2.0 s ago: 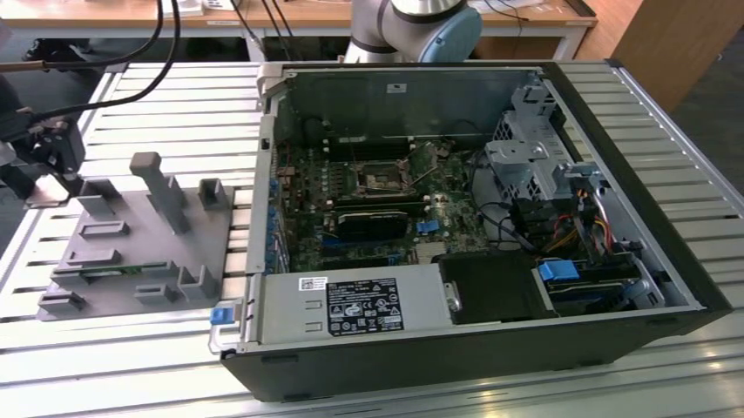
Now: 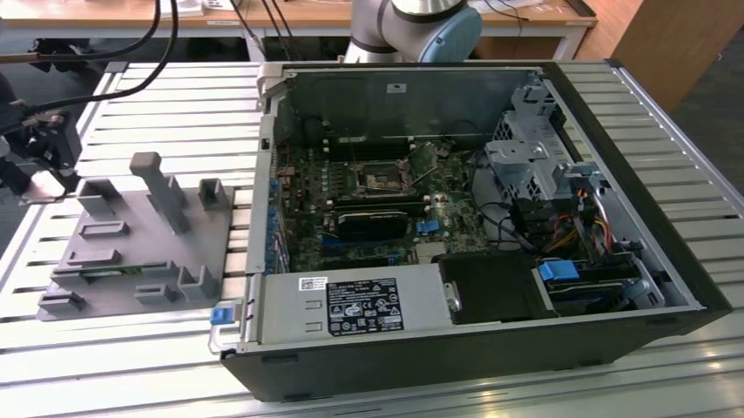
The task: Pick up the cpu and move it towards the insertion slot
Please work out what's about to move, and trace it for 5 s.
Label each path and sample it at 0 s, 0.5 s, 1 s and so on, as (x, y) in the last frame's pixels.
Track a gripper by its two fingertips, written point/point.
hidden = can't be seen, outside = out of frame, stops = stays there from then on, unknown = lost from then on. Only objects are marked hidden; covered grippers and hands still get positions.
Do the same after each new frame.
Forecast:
square silver CPU chip: (43, 186) (41, 184) (40, 183) (38, 182) (36, 180) (34, 179) (32, 177) (30, 175) (28, 173) stops
gripper: (69, 185)/(27, 188) (68, 184)/(25, 186) (66, 182)/(24, 184) (65, 180)/(22, 183) (64, 179)/(21, 181) (62, 177)/(19, 180) (61, 176)/(18, 178) (59, 174)/(16, 176) (58, 172)/(14, 174) stops

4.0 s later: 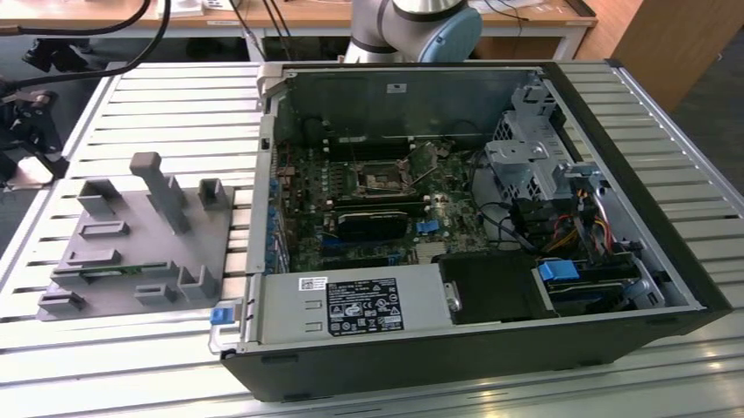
square silver CPU chip: (28, 173) (26, 171) (24, 169) (22, 167) (20, 165) (17, 162) (15, 159) (12, 156) (9, 153) (7, 150) (5, 147)
gripper: (58, 172)/(14, 174) (56, 170)/(12, 172) (54, 168)/(10, 170) (53, 166)/(8, 168) (50, 163)/(5, 166) (48, 161)/(3, 163) (46, 158)/outside (42, 154)/outside (40, 151)/outside stops

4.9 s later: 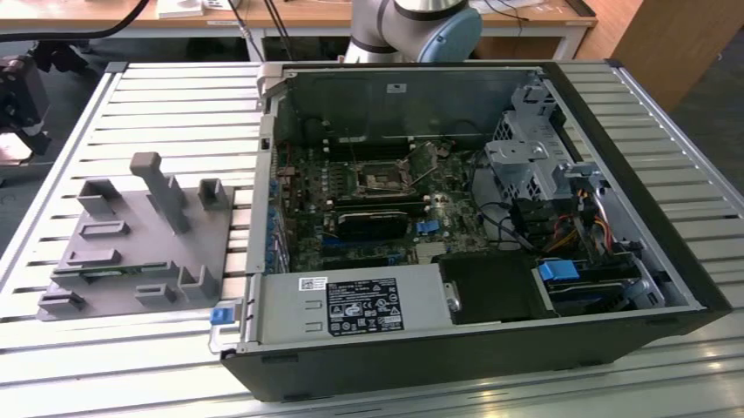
square silver CPU chip: (6, 147) (4, 146) (3, 144) (1, 142) (1, 139) (0, 137) (0, 135) (0, 132) (0, 129) (0, 127) hidden
gripper: (37, 148)/outside (35, 145)/outside (34, 144)/outside (32, 141)/outside (30, 139)/outside (27, 135)/outside (24, 133)/outside (22, 129)/outside (19, 126)/outside (16, 123)/outside (14, 120)/outside

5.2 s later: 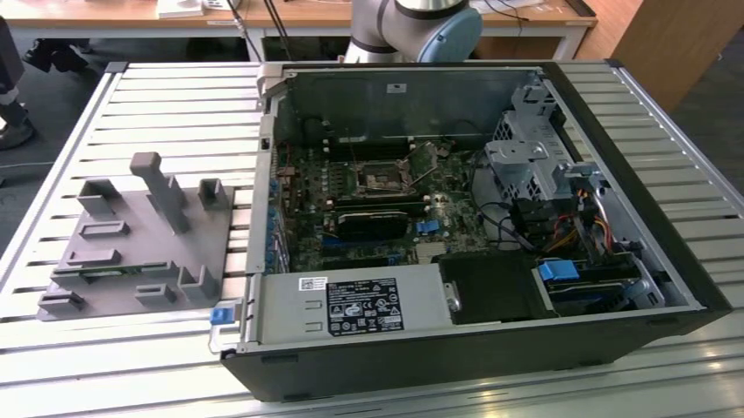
gripper: (13, 119)/outside (10, 116)/outside (7, 112)/outside (3, 107)/outside outside outside outside outside outside outside outside

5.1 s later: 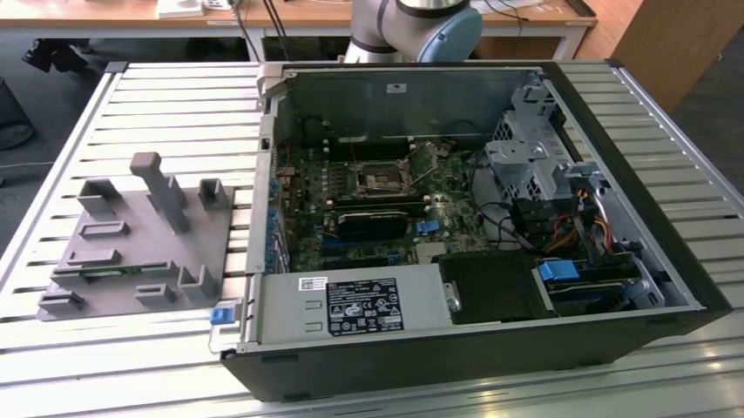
gripper: outside outside outside (5, 65)/outside (14, 64)/outside (19, 64)/outside (24, 64)/outside (28, 64)/outside (32, 64)/outside (35, 64)/outside (40, 64)/outside

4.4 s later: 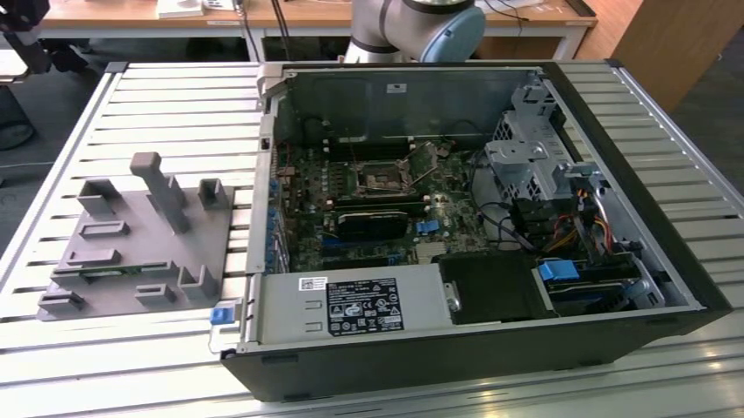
square silver CPU chip: (6, 65) (10, 65) (15, 65) (20, 65) (24, 65) (32, 65) (40, 65) (49, 65) (59, 65) (69, 65) (79, 65)
gripper: (34, 64)/outside (39, 64)/outside (44, 64)/outside (49, 64)/outside (57, 64)/(0, 65) (69, 64)/(13, 65) (75, 64)/(19, 65) (83, 64)/(27, 65) (94, 64)/(38, 65) (104, 64)/(48, 65) (114, 64)/(58, 65)

